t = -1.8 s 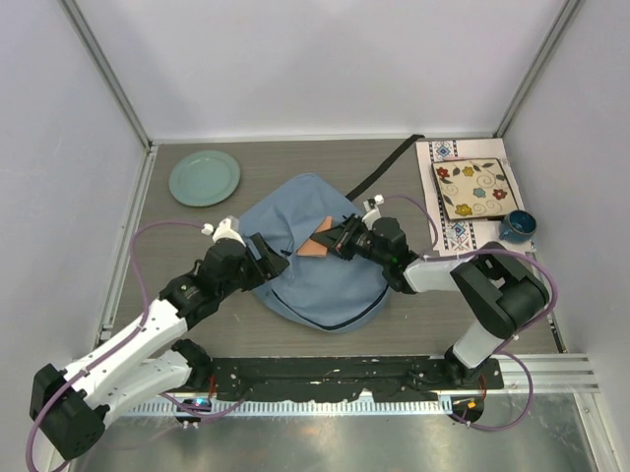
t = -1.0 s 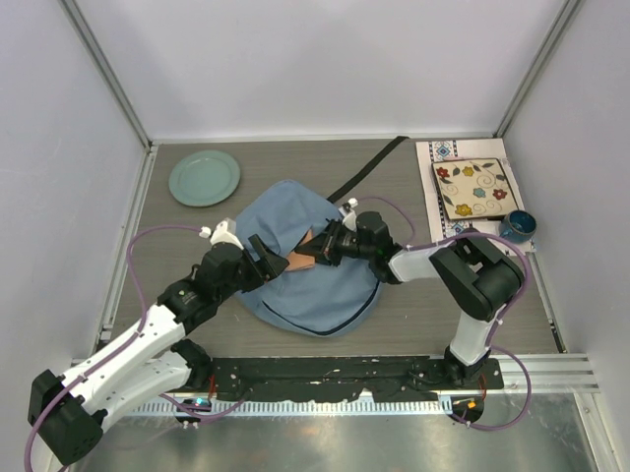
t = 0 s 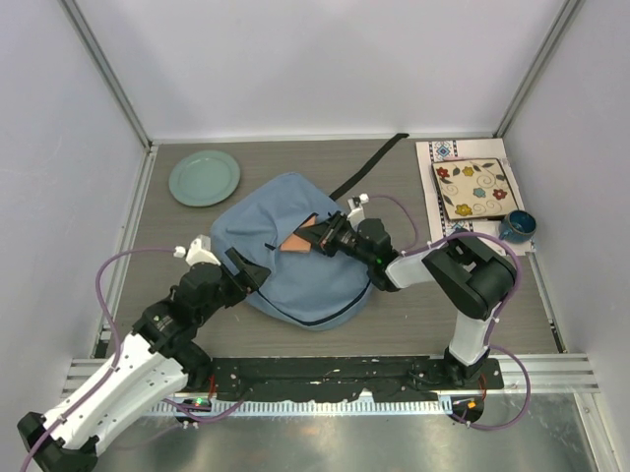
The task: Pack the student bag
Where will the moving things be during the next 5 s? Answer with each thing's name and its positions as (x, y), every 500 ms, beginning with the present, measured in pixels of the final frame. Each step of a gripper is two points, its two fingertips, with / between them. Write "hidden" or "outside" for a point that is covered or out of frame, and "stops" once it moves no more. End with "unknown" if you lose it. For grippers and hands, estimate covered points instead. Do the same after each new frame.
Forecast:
tan leather wallet: (296, 235) (296, 235) (296, 231) (302, 224) (301, 223) (289, 226) (280, 227) hidden hidden hidden hidden
robot's left gripper: (248, 284)/(269, 270) (254, 289)/(269, 278) (276, 276)/(276, 276) (277, 276)/(278, 276) (283, 280)/(283, 280) (283, 280)/(284, 280) (284, 281)/(285, 281) (285, 282)/(285, 282) (285, 283)/(285, 283) (279, 284)/(280, 284) (260, 279)/(260, 279)
robot's right gripper: (297, 231)/(297, 233) (298, 233)/(299, 234) (290, 230)/(291, 231) (301, 220)/(302, 222) (294, 217)/(295, 219) (283, 226)/(285, 227) (272, 228)/(278, 232) (288, 236)/(290, 238) (273, 237)/(274, 237) (299, 219)/(308, 221) (347, 253)/(358, 256)

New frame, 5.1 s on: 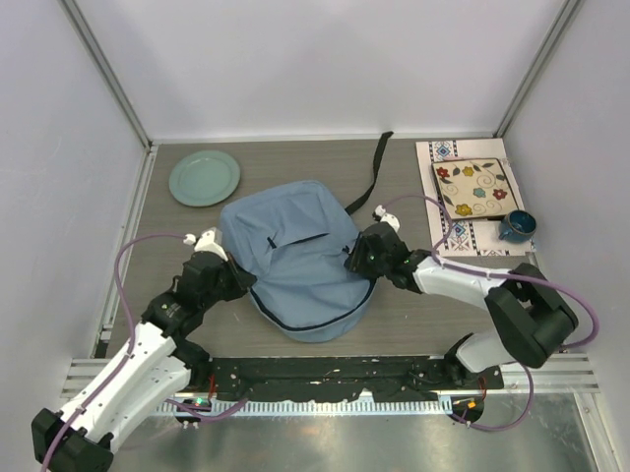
robot's left gripper: (252, 277)/(253, 277) (250, 276)/(251, 276) (253, 275)/(253, 275) (254, 275)/(255, 275) (247, 274)/(260, 269) (239, 271)/(259, 260) (245, 265)/(247, 263) stops
robot's right gripper: (348, 263)/(359, 266) (338, 244)/(348, 246) (321, 237)/(330, 238) (318, 236)/(329, 235) (278, 243)/(291, 239) (276, 245)/(289, 240) (265, 245)/(278, 240) (264, 241)/(280, 234) (273, 235)/(274, 235) (289, 236)/(290, 235) (299, 232)/(300, 232)

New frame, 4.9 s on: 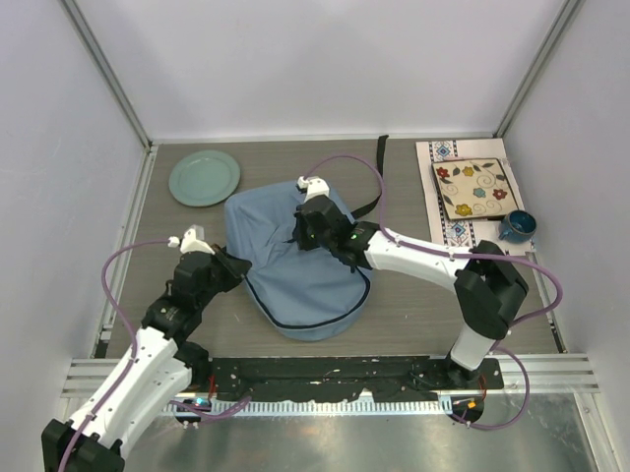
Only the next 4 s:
blue backpack: (298, 258) (310, 254) (310, 254) (310, 254) (312, 253) (311, 254) (317, 256) (320, 256) (322, 256)
robot's left gripper: (245, 263)/(248, 262) (241, 242)/(258, 237) (269, 258)/(288, 257) (267, 255)/(287, 254) (275, 255)/(275, 255) (266, 257)/(266, 257) (271, 253)/(272, 253) (250, 240)/(284, 235) (231, 247)/(264, 236)
robot's right gripper: (298, 232)/(299, 232) (306, 226)/(307, 226) (306, 227)/(306, 227) (305, 227)/(306, 226) (305, 227)/(306, 227) (341, 215)/(342, 215) (363, 219)/(364, 219) (387, 212)/(417, 219) (412, 229)/(441, 242)

